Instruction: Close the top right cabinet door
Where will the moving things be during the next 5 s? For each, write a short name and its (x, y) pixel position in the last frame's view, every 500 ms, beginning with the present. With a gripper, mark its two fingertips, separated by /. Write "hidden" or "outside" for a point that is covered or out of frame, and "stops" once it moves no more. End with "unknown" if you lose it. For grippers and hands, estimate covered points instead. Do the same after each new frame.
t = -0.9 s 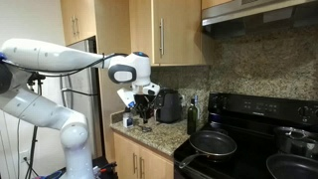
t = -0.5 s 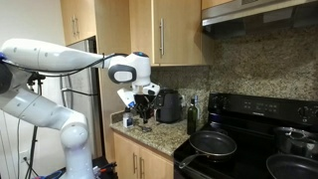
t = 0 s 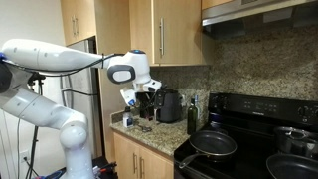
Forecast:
gripper: (151, 120)/(145, 112) (157, 106)/(153, 97) (159, 100)/(156, 91) (167, 83)/(165, 73) (168, 77)/(166, 66) (168, 47)/(163, 35) (166, 48)/(161, 37) (157, 52)/(151, 43) (152, 52)/(146, 43) (155, 49)/(149, 40) (157, 50)/(152, 42)

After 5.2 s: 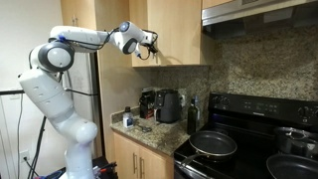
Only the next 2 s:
gripper: (157, 51)/(152, 43) (158, 54)/(153, 46) (161, 56)/(157, 49) (165, 55)/(160, 49) (165, 55)/(161, 49)

